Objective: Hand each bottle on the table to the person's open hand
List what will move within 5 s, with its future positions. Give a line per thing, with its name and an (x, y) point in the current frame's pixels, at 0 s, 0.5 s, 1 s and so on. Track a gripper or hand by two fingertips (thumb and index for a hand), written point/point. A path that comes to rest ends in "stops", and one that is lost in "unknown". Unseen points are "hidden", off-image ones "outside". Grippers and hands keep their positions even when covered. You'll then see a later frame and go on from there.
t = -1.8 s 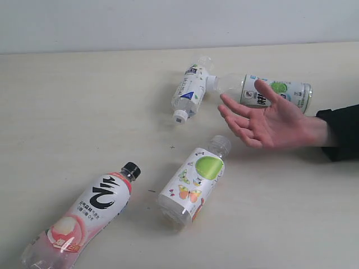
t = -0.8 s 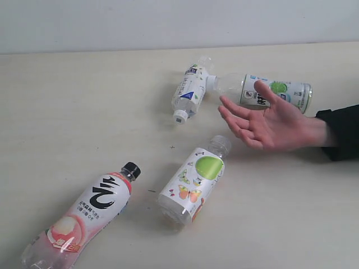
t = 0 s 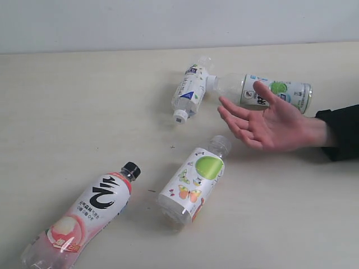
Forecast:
pink peach-label bottle with black cap: (83, 220) (83, 220) (83, 220) (83, 220) (83, 220) (82, 219) (80, 217) (77, 184) (175, 88) (244, 64) (244, 56)
robot's left gripper: outside outside outside (16, 129)/(26, 148) (58, 159)/(73, 195) (76, 183)/(93, 217) (84, 206)/(100, 232) (78, 177)/(95, 200) (181, 83)/(215, 96) (227, 54)/(264, 75) (257, 32)/(300, 57)

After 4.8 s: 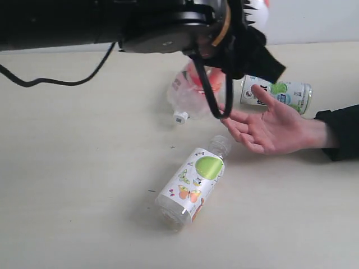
pink peach-label bottle with black cap: (222, 52) (278, 63) (305, 90) (282, 113) (271, 119) (271, 119) (269, 119) (273, 107) (303, 66) hidden hidden
person's hand: (254, 87)/(218, 104) (254, 87)/(217, 105) (253, 89)/(217, 105) (254, 94)/(219, 110) (254, 102)/(219, 120) (254, 103)/(219, 120) (254, 102)/(219, 121) (267, 88)/(227, 109) (320, 36)/(259, 57) outside outside
robot's left gripper: (215, 31)/(252, 56) (267, 41)/(318, 50) (291, 83)/(338, 75) (270, 112)/(309, 107) (260, 119)/(297, 114) (260, 120)/(296, 114) (255, 119)/(300, 115) (245, 98)/(313, 91) (306, 10)/(307, 10) (238, 109)/(239, 109) (158, 237)/(158, 238)

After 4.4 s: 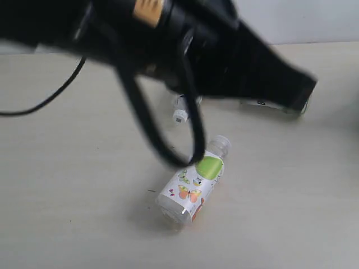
clear bottle with lime label: (263, 91) (263, 91) (263, 91) (263, 91) (263, 91) (263, 91) (263, 91) (263, 91) (263, 91) (263, 91) (276, 96)
person's hand: outside outside outside (343, 14)/(322, 15) (292, 55)/(263, 63) (261, 80)/(229, 94) (260, 81)/(231, 107) (260, 81)/(219, 113) (259, 82)/(217, 115) stops
robot's left gripper: (252, 74)/(253, 75) (175, 217)/(175, 218) outside (193, 137)/(193, 138) (179, 53)/(179, 54) (191, 71)/(208, 78) (182, 84)/(217, 99) (180, 83)/(214, 96) (179, 97)/(210, 110) (180, 100)/(211, 113) (183, 101)/(208, 111)

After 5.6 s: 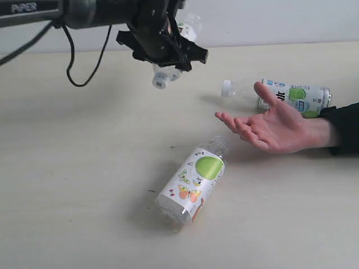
clear bottle with white and blue label: (177, 49) (150, 42) (190, 65) (277, 103) (287, 113) (285, 115) (281, 120) (280, 130) (274, 128) (276, 128) (287, 125)
person's hand: (257, 83)/(216, 114) (256, 85)/(215, 107) (255, 85)/(216, 106) (255, 86)/(216, 106) (255, 86)/(216, 106) (255, 87)/(217, 107) (253, 90)/(218, 108) (251, 95)/(219, 111) (255, 102)/(220, 120) (260, 102)/(225, 120) (286, 103)/(253, 123)
robot's left gripper: (165, 64)/(193, 72) (122, 63)/(159, 65) (159, 97)/(208, 98) (268, 129)/(330, 133) (282, 140)/(337, 136) (285, 144)/(335, 141) (281, 144)/(329, 140) (282, 161)/(328, 160) (271, 159)/(314, 155) (263, 160)/(325, 154) (280, 110)/(349, 103)

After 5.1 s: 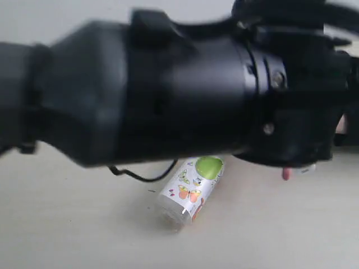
clear bottle with lime label: hidden (279, 98) (279, 98) (279, 98) (279, 98) (279, 98) (276, 90) (276, 88) (276, 90) (278, 93) (278, 95)
person's hand: (292, 104)/(258, 123) (339, 20)/(315, 35) outside outside outside outside (262, 72)/(220, 91) (260, 75)/(217, 96) stops
robot's left gripper: (297, 84)/(342, 80) (236, 0)/(237, 0) (60, 146)/(61, 146) (15, 155)/(15, 156) outside outside outside stops
robot's right gripper: outside outside outside outside outside outside outside outside outside outside (358, 82)/(358, 82)

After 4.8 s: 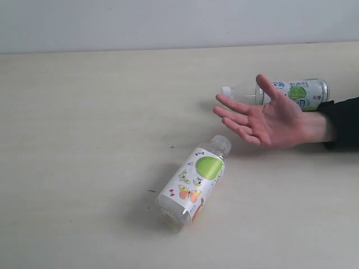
clear bottle with butterfly label: (194, 182) (194, 182) (194, 182) (194, 182) (194, 182) (194, 182) (188, 165) (208, 59) (242, 89) (271, 117) (271, 124)
person's hand: (259, 76)/(217, 96) (259, 77)/(217, 97) (259, 77)/(217, 97) (259, 77)/(217, 98) (258, 78)/(217, 98) (258, 78)/(217, 99) (257, 79)/(217, 100) (256, 80)/(217, 101) (255, 81)/(216, 101) (254, 83)/(216, 103) (254, 85)/(217, 105)
robot's right gripper: outside (271, 109)/(276, 100) (220, 185)/(209, 144) (216, 178)/(186, 137) (216, 188)/(181, 154) (210, 195)/(183, 169) (192, 176)/(165, 151) (214, 80)/(213, 36) (258, 77)/(296, 64) (250, 121)/(284, 111) (250, 128)/(284, 118)

